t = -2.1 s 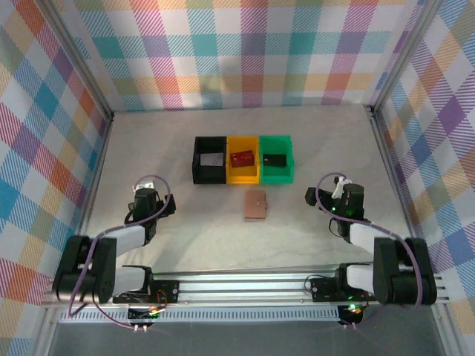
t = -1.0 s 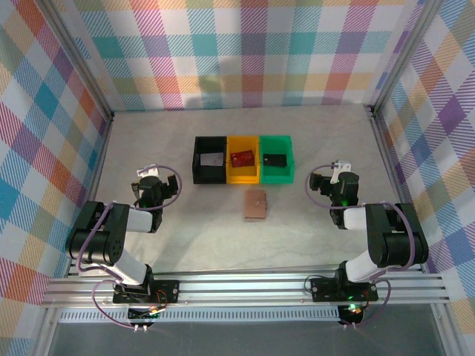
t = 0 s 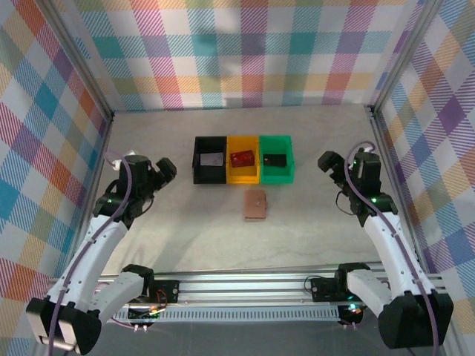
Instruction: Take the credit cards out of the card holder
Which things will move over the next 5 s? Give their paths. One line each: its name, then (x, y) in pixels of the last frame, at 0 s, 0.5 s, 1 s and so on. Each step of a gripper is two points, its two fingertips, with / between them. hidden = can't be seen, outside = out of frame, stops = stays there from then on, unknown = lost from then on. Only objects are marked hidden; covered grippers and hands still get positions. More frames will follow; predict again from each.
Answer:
robot's left gripper: (146, 183)/(168, 166) (175, 206)/(199, 193) (188, 216)/(213, 206) (191, 217)/(216, 207) (194, 219)/(219, 210) (196, 222)/(221, 213) stops
robot's right gripper: (324, 158)/(343, 174) (280, 191)/(302, 196) (256, 202)/(276, 202) (253, 201)/(268, 201) (254, 202)/(266, 201) stops

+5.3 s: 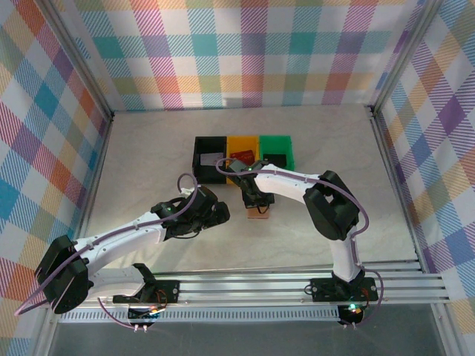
brown leather card holder: (258, 204) (258, 207) (253, 208) (245, 205) (247, 210) (252, 213) stops
robot's left gripper: (198, 221)/(223, 213) (199, 222)/(224, 214) (202, 222)/(227, 215) (203, 223)/(228, 216) (204, 222)/(228, 214) (207, 224)/(232, 216) (208, 226)/(233, 218) (225, 212)/(249, 207) (228, 208)/(245, 205) (231, 210)/(247, 207) (234, 211)/(249, 209)
robot's right gripper: (261, 203)/(263, 202) (262, 205)/(262, 205) (262, 209)/(262, 209) (255, 203)/(255, 203) (260, 213)/(260, 213) (285, 212)/(285, 212) (284, 208)/(289, 209) (280, 199)/(288, 200) (271, 203)/(275, 204) (270, 206)/(271, 206) (275, 209)/(275, 209)

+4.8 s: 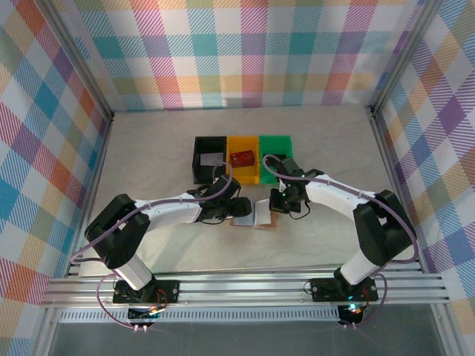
robot's left gripper: (233, 211)/(247, 208) (237, 211)/(250, 208) (240, 210)/(253, 207) (245, 207)/(257, 203) (246, 206)/(258, 201) (238, 208)/(251, 204) (231, 214)/(245, 210) (230, 218)/(245, 215) stops
robot's right gripper: (274, 210)/(274, 210) (276, 212)/(276, 212) (276, 213)/(276, 213) (275, 213)/(275, 213) (278, 210)/(278, 210) (276, 204)/(280, 206) (261, 203)/(264, 204) (260, 205)/(262, 207) (260, 206)/(262, 208) (258, 208)/(260, 210) (255, 208)/(258, 209)

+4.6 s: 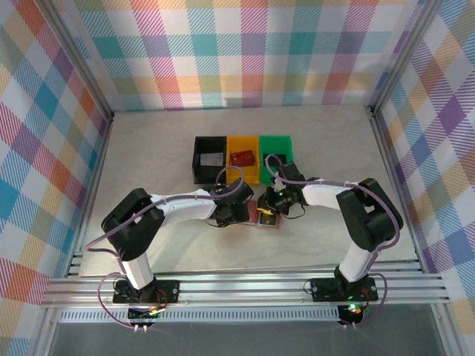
red credit card: (249, 212) (249, 212) (248, 211) (248, 213) (247, 216) (248, 218) stops

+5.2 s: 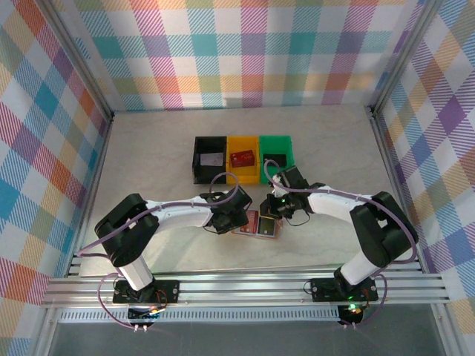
robot's left gripper: (228, 228)/(242, 223) (228, 228)/(242, 223) (228, 228)/(242, 222) (228, 228)/(242, 223) (228, 228)/(242, 223) (228, 228)/(243, 222) (227, 227)/(246, 220) (224, 230)/(241, 223) (223, 231)/(237, 225) (223, 232)/(235, 227) (222, 234)/(234, 229)

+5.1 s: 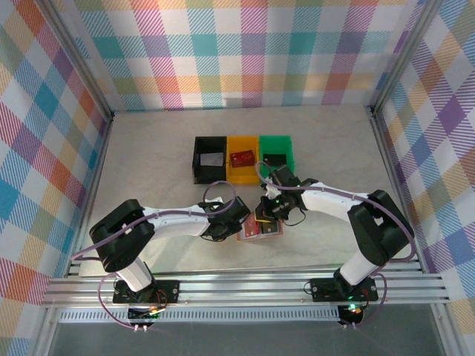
red credit card: (251, 224) (252, 224) (255, 222) (258, 220) (260, 219) (264, 212) (270, 200) (271, 193) stops
robot's left gripper: (222, 234)/(234, 229) (222, 234)/(234, 229) (222, 234)/(234, 229) (222, 234)/(234, 229) (224, 232)/(238, 227) (220, 235)/(236, 230) (221, 219)/(239, 214) (251, 220)/(265, 217) (261, 212)/(271, 208) (263, 205)/(269, 201) (265, 200)/(269, 198)
robot's right gripper: (257, 218)/(257, 218) (257, 217)/(257, 217) (262, 219)/(262, 219) (265, 215)/(265, 215) (265, 213)/(265, 213) (267, 206)/(267, 206) (276, 196)/(276, 196) (279, 190)/(279, 190) stops

